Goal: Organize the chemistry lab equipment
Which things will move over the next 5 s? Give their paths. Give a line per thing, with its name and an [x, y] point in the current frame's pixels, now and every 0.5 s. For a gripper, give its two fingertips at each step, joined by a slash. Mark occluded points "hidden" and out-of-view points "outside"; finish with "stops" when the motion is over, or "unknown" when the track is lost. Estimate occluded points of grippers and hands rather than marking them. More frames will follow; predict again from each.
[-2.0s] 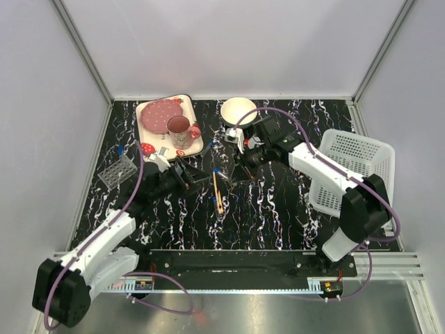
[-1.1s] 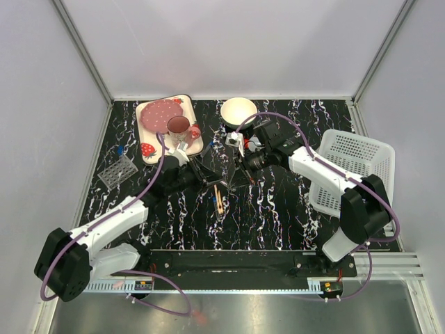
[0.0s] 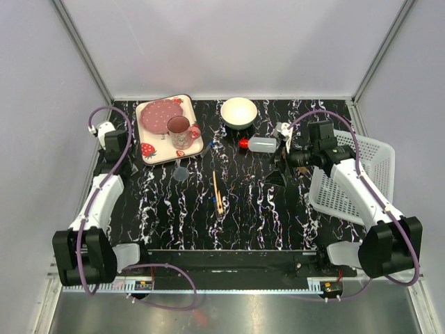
robot's left gripper: [120, 158]/[122, 158] [117, 154]/[118, 153] [121, 155]/[122, 154] [122, 157]/[124, 157] [121, 160]/[127, 156] [110, 155]/[127, 144] [140, 170]/[158, 161] [188, 168]/[207, 169] [198, 158]/[213, 161] [198, 157]/[211, 160] [201, 155]/[204, 155]
robot's right gripper: [262, 180]/[267, 163] [262, 180]/[267, 163] [262, 181]/[267, 163] [262, 181]/[267, 164] [263, 181]/[268, 164] [263, 181]/[268, 164] [263, 185]/[268, 169] [263, 184]/[270, 172] stops

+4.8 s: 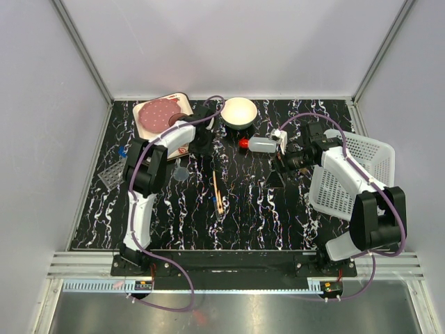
blue-capped test tube: hidden hidden [221, 157] [246, 158] [253, 157] [255, 162] [255, 168] [254, 171] [254, 171] [226, 168] [199, 166]
robot's left gripper: [198, 155]/[208, 157] [202, 156]/[203, 156] [218, 168]/[219, 168] [253, 173]/[253, 173] [255, 169]/[256, 169] [252, 170]/[257, 169] [237, 161]/[251, 160] [251, 165]/[260, 164] [257, 168]/[258, 168] [244, 169]/[246, 169] [192, 157]/[194, 157]
robot's right gripper: [264, 186]/[270, 174] [264, 187]/[270, 175] [260, 186]/[263, 176] [253, 165]/[258, 164] [249, 160]/[250, 161] [249, 164]/[249, 164] [253, 174]/[253, 173] [253, 178]/[254, 177] [254, 179]/[254, 178] [256, 189]/[259, 175] [273, 184]/[281, 167]

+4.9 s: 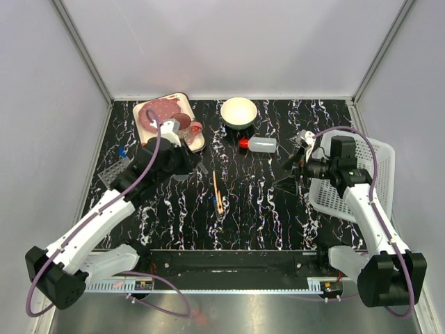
blue-capped test tube: [199, 166] hidden hidden hidden hidden hidden hidden hidden hidden hidden [130, 166]
robot's left gripper: [198, 158]/[199, 158] [158, 153]/[160, 152] [127, 154]/[129, 153] [122, 156]/[124, 155] [120, 154]/[121, 153] [121, 159]/[122, 158] [126, 159]/[128, 158] [125, 167]/[132, 164] [111, 163]/[132, 150] [148, 171]/[165, 161] [188, 206]/[208, 204]
robot's right gripper: [273, 184]/[280, 167] [276, 183]/[284, 166] [276, 183]/[284, 167] [276, 184]/[284, 168] [276, 184]/[284, 168] [276, 183]/[284, 168] [276, 183]/[284, 168] [276, 183]/[284, 168] [276, 183]/[285, 168] [285, 183]/[297, 167] [292, 191]/[307, 177]

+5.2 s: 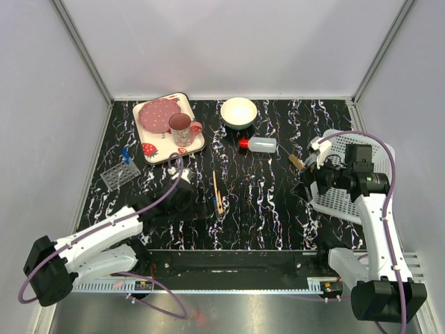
blue-capped test tube: [216, 207] [216, 207] hidden hidden hidden hidden hidden hidden [241, 159] stops
robot's left gripper: [188, 213]/[210, 212] [196, 216]/[218, 216] [200, 219]/[223, 220] [208, 216]/[226, 217] [207, 217]/[219, 217] [210, 211]/[217, 212] [209, 212]/[210, 212] [233, 185]/[234, 185] [245, 167]/[245, 167] [244, 166]/[245, 166] [235, 171]/[248, 165]
robot's right gripper: [292, 190]/[307, 177] [291, 189]/[306, 175] [289, 186]/[303, 172] [288, 186]/[302, 172] [287, 187]/[301, 173] [287, 186]/[301, 173] [286, 189]/[297, 175] [258, 197]/[260, 184] [247, 180]/[252, 174] [244, 174]/[245, 174] [244, 175]/[245, 175]

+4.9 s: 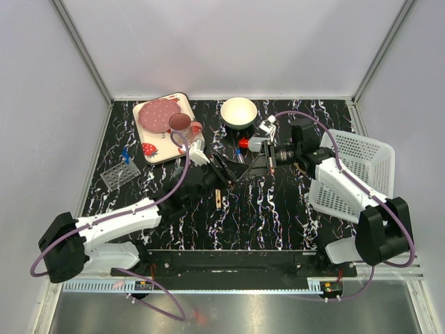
blue-capped test tube: [241, 159] [243, 175] [243, 185] [243, 190] [243, 191] [224, 187] [197, 180] hidden hidden hidden hidden
robot's left gripper: [237, 170]/[248, 165] [221, 172]/[233, 167] [233, 183]/[242, 181] [238, 188]/[243, 187] [241, 186]/[244, 185] [235, 187]/[235, 187] [157, 172]/[158, 171] [121, 164]/[122, 164] [113, 155]/[114, 155] [116, 155]/[117, 155] [115, 157]/[119, 154]
robot's right gripper: [244, 175]/[244, 175] [247, 188]/[248, 187] [249, 198]/[249, 197] [248, 199]/[248, 198] [248, 200]/[249, 198] [248, 205]/[250, 191] [262, 185]/[268, 169] [264, 191]/[270, 175] stops

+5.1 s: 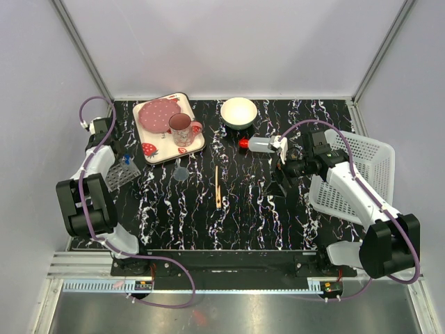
wooden test tube clamp: [218, 189] [218, 189] [218, 189] [218, 189] [218, 189] [218, 189] [218, 189] [218, 189] [218, 187] [226, 190] [241, 195]
robot's left gripper: [115, 158]/[120, 154] [101, 157]/[121, 142] [140, 175]/[157, 165] [187, 198]/[205, 193] [204, 197]/[226, 195] [210, 195]/[232, 194] [210, 195]/[231, 195] [210, 195]/[231, 196] [216, 194]/[225, 194] [217, 193]/[219, 193] [235, 195]/[236, 196]
robot's right gripper: [264, 192]/[270, 176] [266, 191]/[273, 174] [272, 185]/[281, 167] [273, 180]/[286, 166] [276, 178]/[290, 166] [276, 180]/[289, 168] [276, 180]/[289, 168] [276, 181]/[289, 169] [276, 181]/[288, 169] [275, 183]/[286, 171] [277, 195]/[280, 176]

